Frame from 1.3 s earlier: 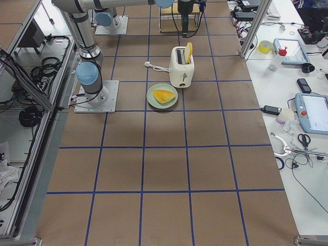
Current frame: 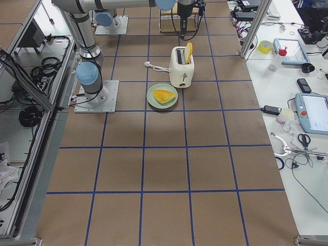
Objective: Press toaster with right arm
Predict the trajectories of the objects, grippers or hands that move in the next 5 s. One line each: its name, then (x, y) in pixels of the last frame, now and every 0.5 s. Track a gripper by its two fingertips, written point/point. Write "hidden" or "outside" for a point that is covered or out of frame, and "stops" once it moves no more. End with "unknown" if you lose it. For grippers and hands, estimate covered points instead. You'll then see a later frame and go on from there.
black gripper: (182, 38)/(183, 38) (182, 52)/(183, 52) (182, 65)/(183, 65) (182, 75)/(184, 75) (183, 79)/(184, 79) (184, 81)/(185, 81) (184, 82)/(185, 82) (184, 82)/(185, 82) (184, 83)/(186, 83) stops

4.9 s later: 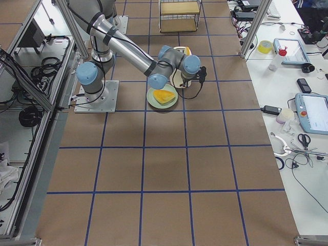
black gripper: (184, 86)/(186, 86) (184, 86)/(185, 86) (184, 87)/(185, 87) (184, 87)/(185, 87) (184, 84)/(186, 84) (185, 79)/(186, 79) (185, 73)/(186, 73) (183, 59)/(185, 59) (182, 45)/(183, 45) (181, 38)/(183, 38) (182, 38)/(183, 38)

